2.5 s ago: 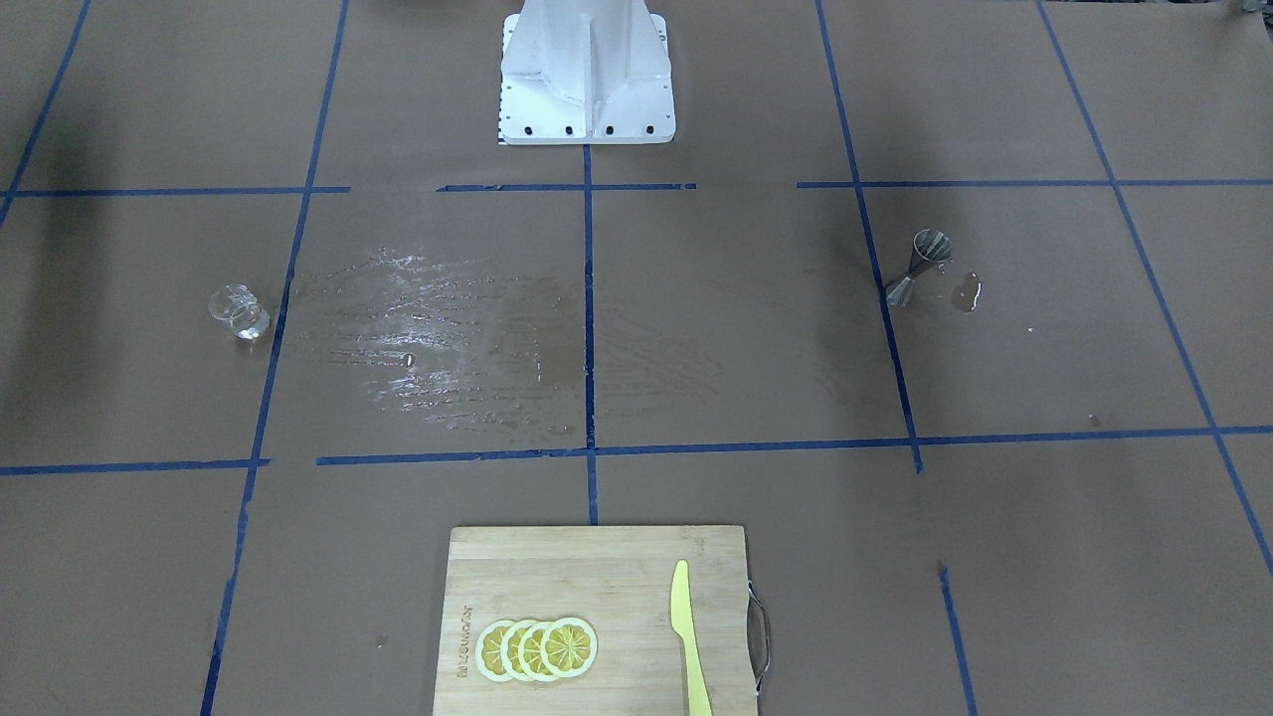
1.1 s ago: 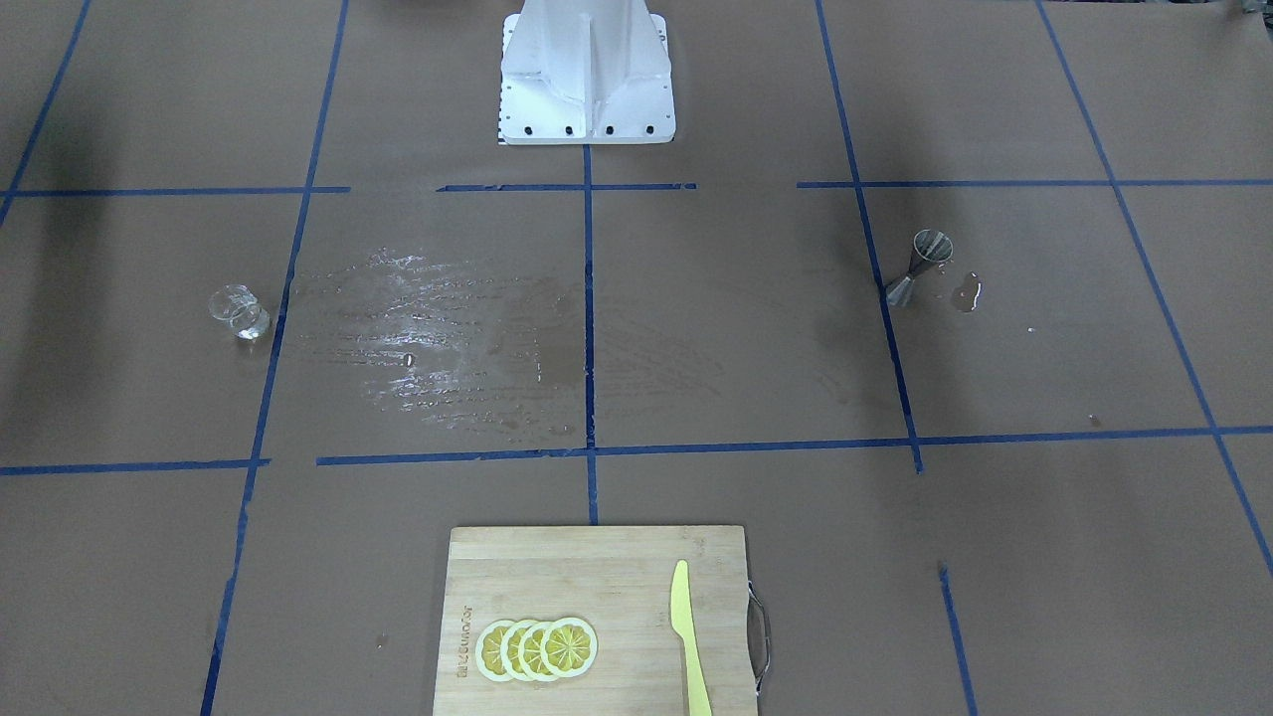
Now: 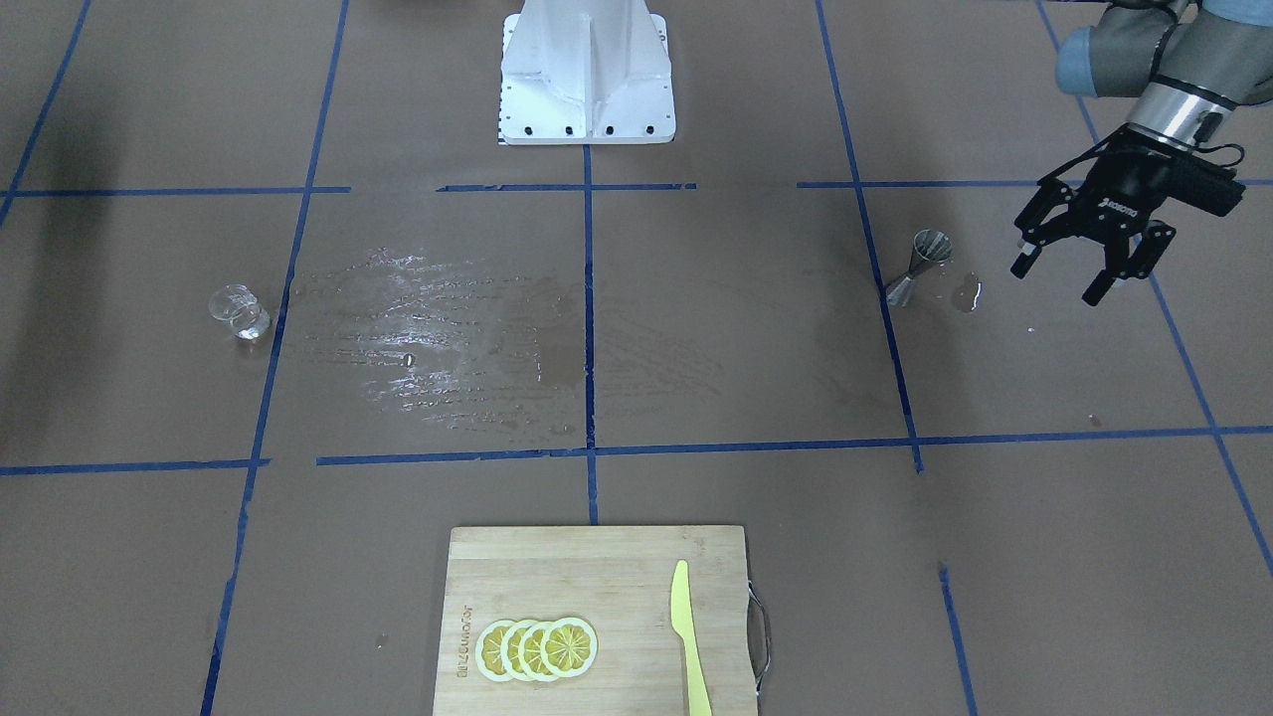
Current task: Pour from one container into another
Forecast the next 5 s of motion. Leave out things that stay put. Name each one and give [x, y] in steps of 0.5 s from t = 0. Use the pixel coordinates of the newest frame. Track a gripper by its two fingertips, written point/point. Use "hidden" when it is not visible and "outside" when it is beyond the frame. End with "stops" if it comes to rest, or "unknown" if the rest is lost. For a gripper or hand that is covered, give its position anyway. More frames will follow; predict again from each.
robot's left gripper: [1085, 303]/[1021, 279] [1067, 287]/[996, 264] [1036, 263]/[963, 249] [996, 238]/[925, 228] [963, 244]/[895, 237] [951, 257]/[886, 249] [938, 265]/[875, 257] [946, 273]/[883, 267] [945, 280]/[886, 274] [949, 285]/[892, 280] [937, 288]/[888, 283]

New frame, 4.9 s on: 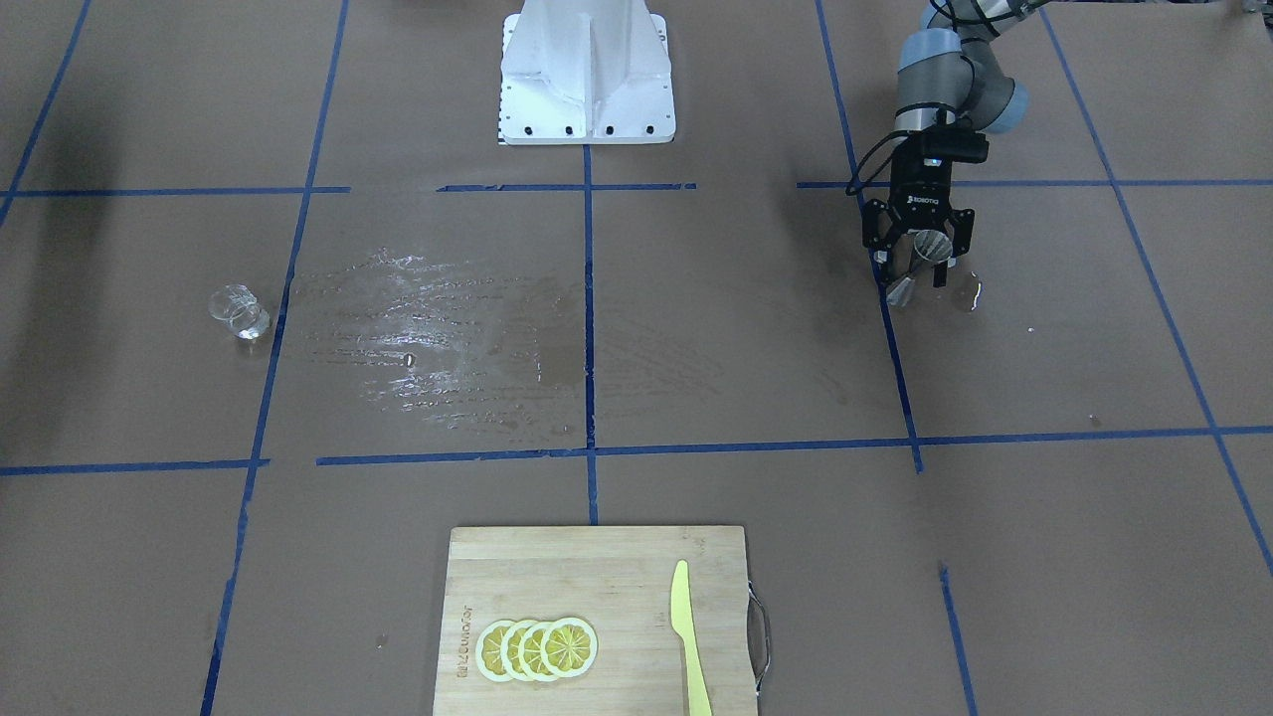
steel jigger: [917, 268] [917, 268] [919, 268] [922, 270] [924, 270] [925, 268] [937, 276] [945, 281] [952, 287] stops
robot's left gripper: [940, 287]/[888, 282] [927, 291]/[894, 288] [921, 293]/[907, 292] [924, 293]/[909, 292] [926, 295]/[911, 294] [926, 294]/[910, 292] [937, 302]/[921, 300] [951, 315]/[935, 313] stops
robot's right gripper: outside outside outside outside [134, 247]/[63, 282] [252, 264]/[181, 290] [284, 260]/[213, 277] [281, 262]/[212, 273] [298, 282]/[230, 290] [301, 294]/[233, 300] [304, 314]/[235, 318]

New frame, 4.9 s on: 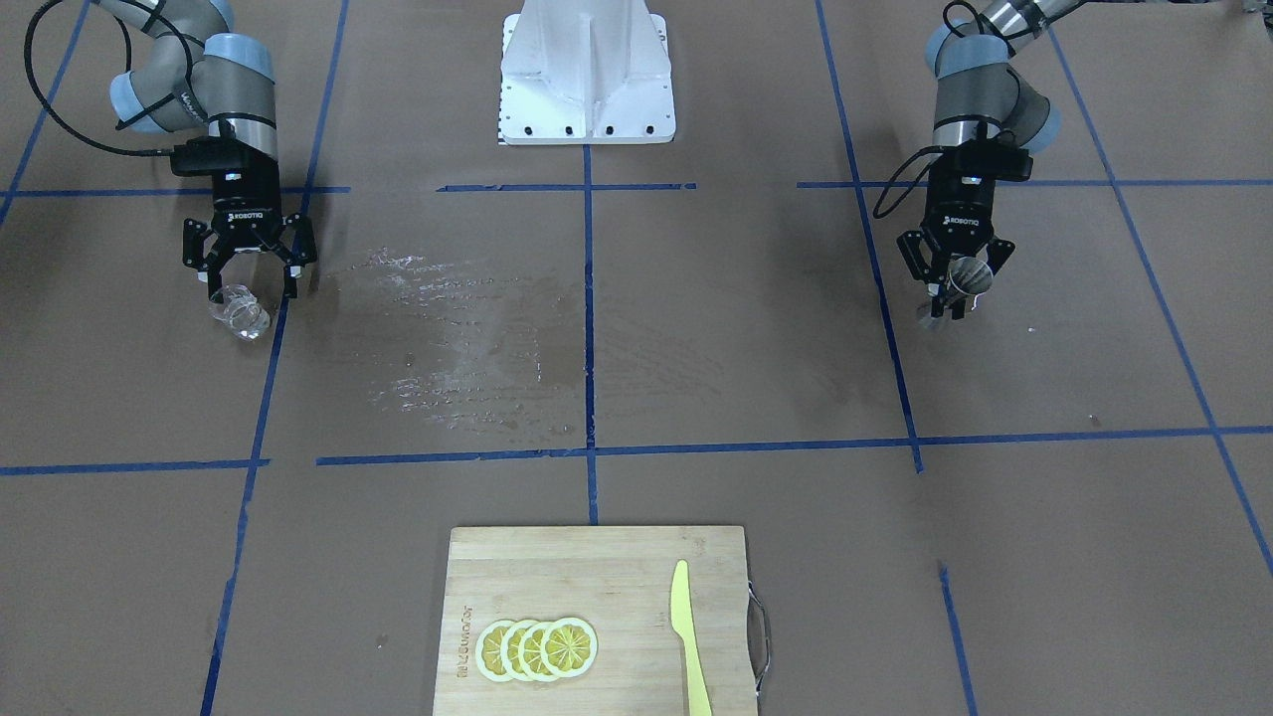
small clear glass cup: [241, 312] [246, 313] [251, 314] [256, 314] [279, 314] [353, 301] [438, 285] [502, 274] [521, 271] [531, 269] [536, 267]
steel jigger: [957, 290] [957, 290] [957, 290] [955, 290] [946, 287] [857, 291] [752, 297] [665, 303] [612, 310] [589, 312] [581, 311]
robot's left gripper: [956, 320]/[940, 318] [956, 320]/[940, 318] [956, 319]/[940, 318] [956, 318]/[939, 316] [944, 317]/[928, 314] [853, 315]/[836, 311] [747, 314]/[729, 310] [669, 338]/[652, 334] [614, 344]/[598, 339] [595, 340]/[579, 336] [584, 339]/[569, 334]
robot's right gripper: [297, 306]/[228, 311] [306, 328]/[240, 331] [292, 336]/[244, 338] [285, 338]/[245, 339] [309, 336]/[265, 340] [430, 336]/[382, 342] [510, 298]/[460, 305] [531, 291]/[481, 297] [540, 294]/[491, 296] [552, 290]/[506, 289] [552, 290]/[510, 288]

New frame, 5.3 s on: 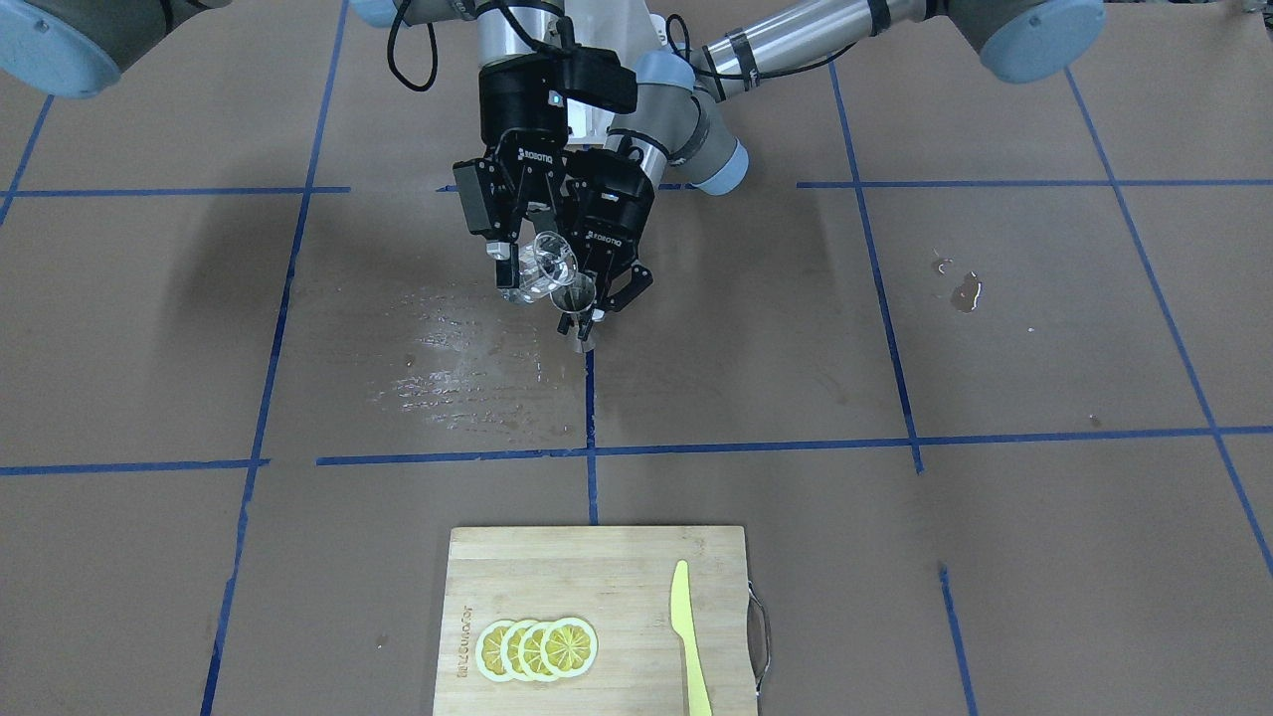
small clear glass cup: [539, 266] [537, 265] [535, 264] [533, 263] [530, 261] [525, 262] [521, 263] stops
robot's right gripper: [554, 289]/[514, 288] [554, 286]/[516, 285] [548, 285]/[512, 284] [545, 283]/[511, 281] [541, 281]/[511, 278] [539, 281]/[513, 278] [527, 283]/[505, 279] [522, 283]/[504, 278] stops

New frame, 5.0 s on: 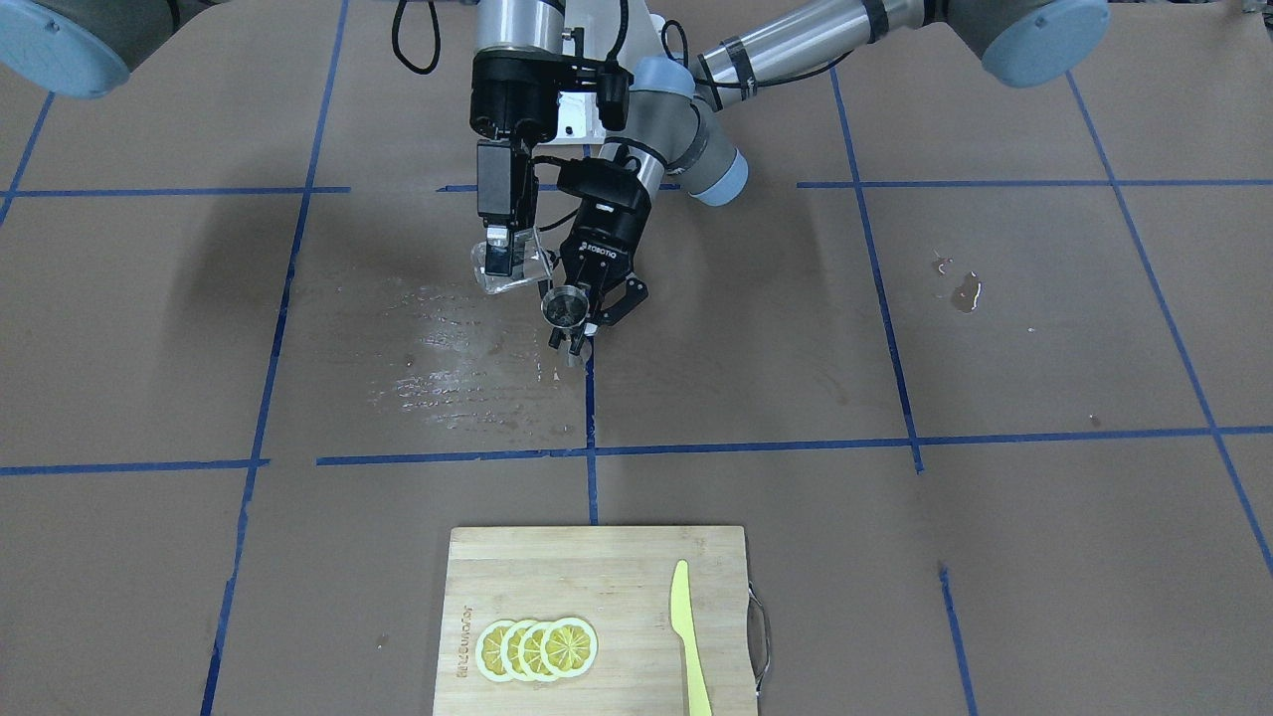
small clear glass cup: [511, 261] [505, 245] [486, 231] [440, 226] [397, 243] [354, 259] [319, 273] [323, 274] stops
steel jigger: [569, 322] [570, 323] [589, 322] [662, 316] [797, 308] [932, 299] [1041, 291] [1024, 283] [1007, 275] [995, 270] [990, 268]
robot's left gripper: [573, 353]/[557, 348] [573, 354]/[557, 348] [581, 359]/[565, 353] [651, 350]/[633, 345] [756, 352]/[738, 347] [924, 351]/[906, 347] [1051, 320]/[1035, 317] [1037, 312]/[1022, 309] [1005, 299]/[990, 296] [991, 294]/[977, 291] [987, 293]/[973, 290]
robot's right gripper: [513, 280]/[501, 275] [525, 277]/[504, 272] [494, 247]/[456, 240] [463, 248]/[408, 244] [404, 268]/[351, 268] [349, 287]/[297, 288] [351, 298]/[300, 299] [359, 300]/[309, 302] stops

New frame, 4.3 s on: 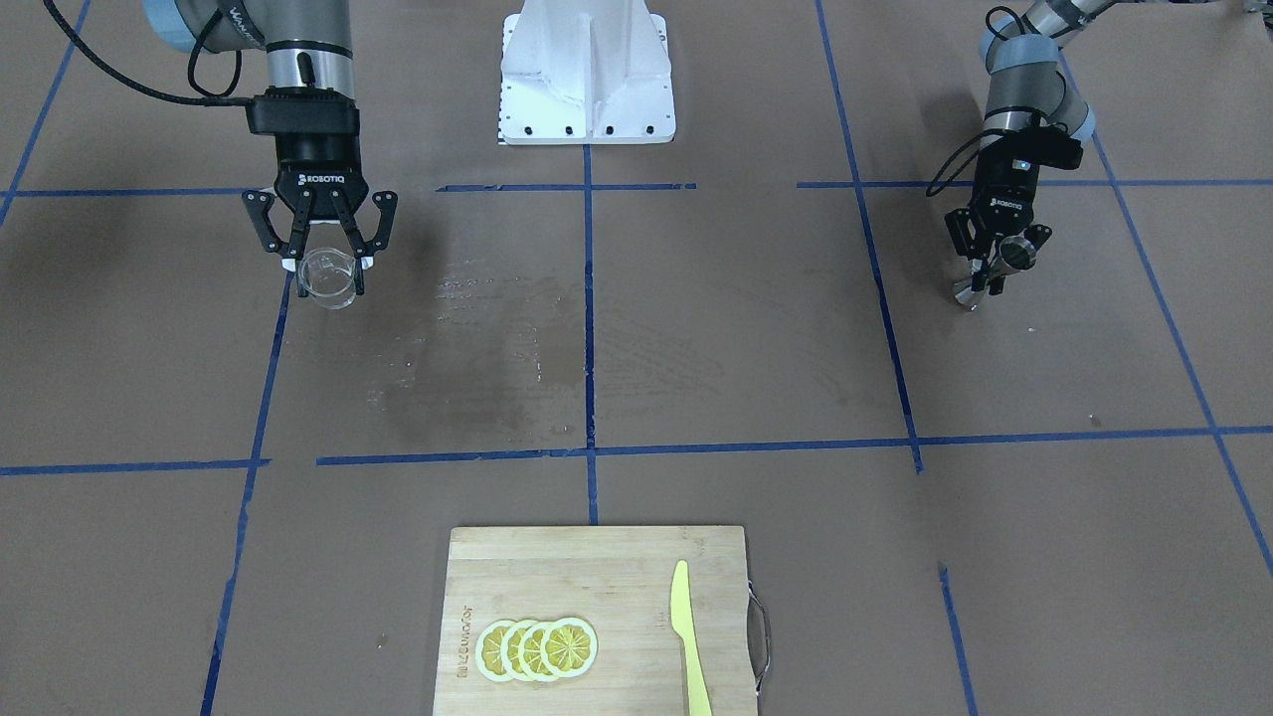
small clear glass cup: [330, 276] [331, 276] [332, 275] [334, 273] [338, 271] [342, 268] [325, 287] [309, 305] [297, 322] [282, 336] [255, 346]
robot's left gripper: [994, 295]/[980, 292] [988, 293]/[974, 290] [987, 293]/[970, 289] [1003, 291]/[954, 280] [1010, 277]/[949, 259] [1002, 250]/[946, 225] [1072, 219]/[1015, 195] [1139, 217]/[1079, 196] [1235, 259]/[1164, 238] [1253, 262]/[1186, 236] [1260, 259]/[1194, 232]
robot's right gripper: [361, 299]/[311, 301] [362, 298]/[312, 300] [362, 297]/[312, 299] [362, 292]/[312, 295] [364, 291]/[314, 294] [372, 290]/[323, 292] [370, 299]/[320, 302] [344, 325]/[297, 325] [327, 347]/[285, 348] [310, 366]/[270, 368] [284, 370]/[245, 372]

